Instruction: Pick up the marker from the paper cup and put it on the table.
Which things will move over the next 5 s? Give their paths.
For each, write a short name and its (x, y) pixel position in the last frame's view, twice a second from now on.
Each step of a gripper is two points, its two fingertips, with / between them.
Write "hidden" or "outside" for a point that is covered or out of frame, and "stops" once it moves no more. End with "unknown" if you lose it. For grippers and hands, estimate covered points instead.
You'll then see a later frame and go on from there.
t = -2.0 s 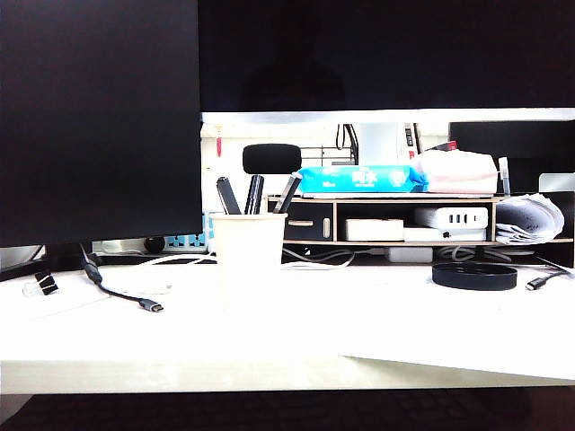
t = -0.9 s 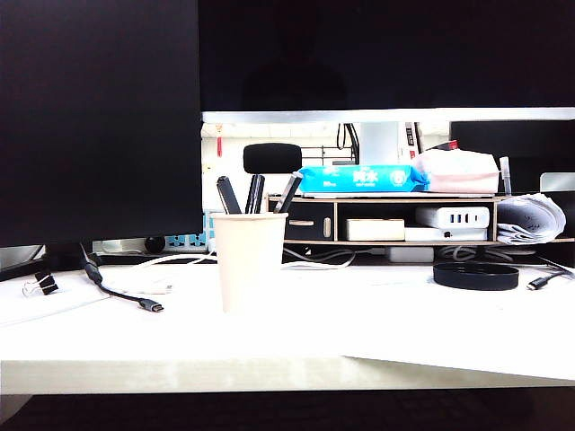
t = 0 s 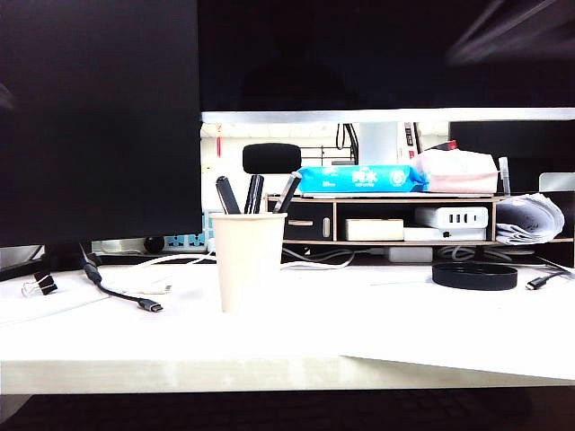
robot's left gripper: (4, 97)/(4, 97) (103, 159)/(103, 159) (118, 131)/(118, 131) (121, 120)/(121, 120) (123, 117)/(123, 117) (125, 115)/(125, 115) stops
robot's right gripper: (462, 47)/(462, 48) (348, 97)/(348, 97) (293, 114)/(293, 115) (285, 153)/(287, 156) (265, 156)/(273, 167) (258, 162)/(270, 177) (238, 176)/(253, 192) (243, 181)/(258, 195) (242, 182)/(258, 195) (242, 184)/(253, 194) (241, 183)/(250, 192)

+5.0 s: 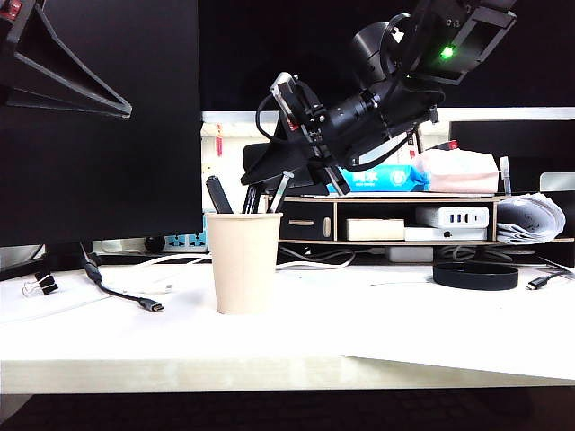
robot's right gripper: (241, 183)/(250, 192) (240, 173)/(248, 182) (240, 167)/(246, 173) (237, 166)/(247, 178) (240, 169)/(249, 180) (239, 170)/(252, 185) (237, 172)/(254, 190) (236, 167)/(253, 185) (230, 145)/(261, 179) (234, 157)/(268, 194) (214, 170)/(248, 202)

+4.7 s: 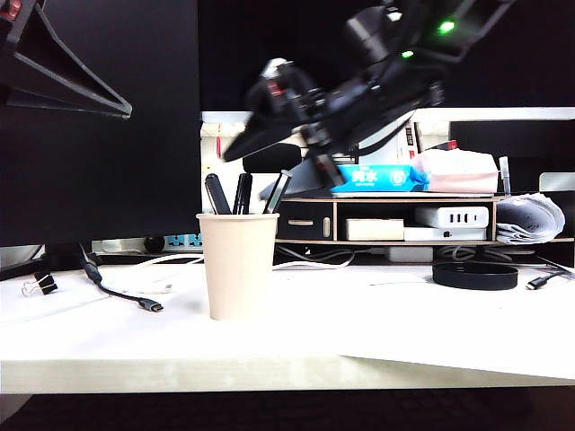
black marker: (238, 233) (238, 233) (238, 233) (237, 233) (235, 232) (237, 223) (239, 199) (240, 181) (243, 165) (249, 148) (288, 139)
robot's right gripper: (223, 160)/(258, 198) (225, 180)/(246, 198) (232, 186)/(240, 193) (230, 186)/(237, 192) (229, 184)/(236, 191) (233, 178)/(240, 184) (237, 153)/(243, 160) (236, 133)/(243, 139) (239, 115)/(246, 122) (242, 97)/(249, 104) (274, 64)/(281, 72)

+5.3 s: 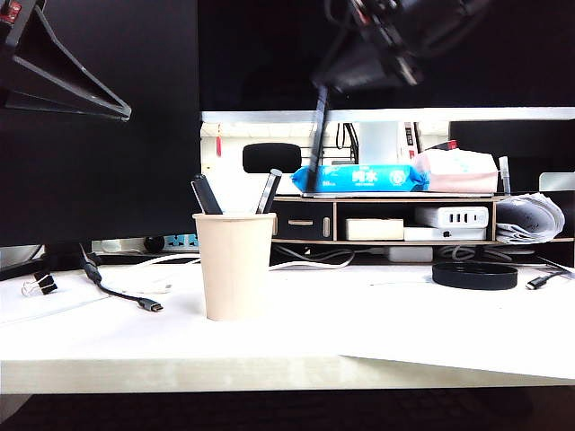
black marker: (317, 136) (344, 191) (364, 206) (374, 222) (375, 230) (373, 230) (366, 236) (358, 257) stops
robot's right gripper: (314, 84)/(320, 90) (336, 147)/(343, 151) (343, 158)/(350, 162) (364, 185)/(372, 187) (362, 177)/(370, 179) (361, 184)/(369, 185) (359, 184)/(370, 186) (359, 183)/(370, 185) (359, 183)/(370, 185) (374, 188)/(374, 188) (387, 121)/(387, 122)

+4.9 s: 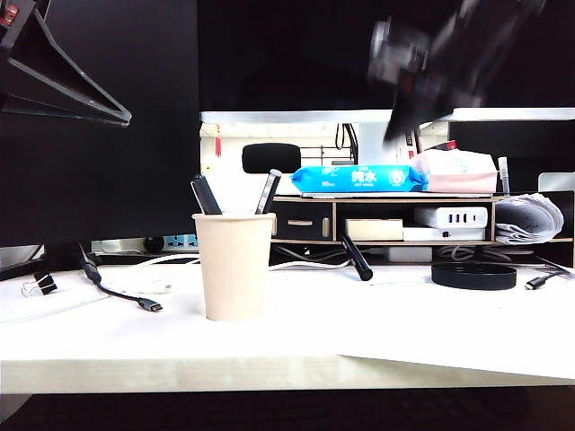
robot's left gripper: (127, 118)/(127, 118) (127, 118)/(127, 118) (125, 112)/(125, 112) outside outside outside outside outside outside outside outside
robot's right gripper: (384, 149)/(384, 149) outside/(418, 0) outside outside outside (536, 7)/(537, 8) (549, 84)/(550, 84) (551, 90)/(552, 90) (552, 89)/(552, 89) (556, 90)/(556, 90) (557, 126)/(557, 126)

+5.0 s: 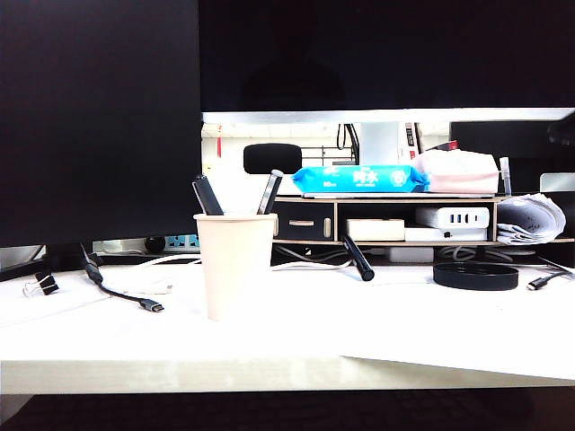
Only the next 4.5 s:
robot's right gripper: (557, 128)/(557, 128) (554, 160)/(555, 160) outside outside outside outside outside outside stops

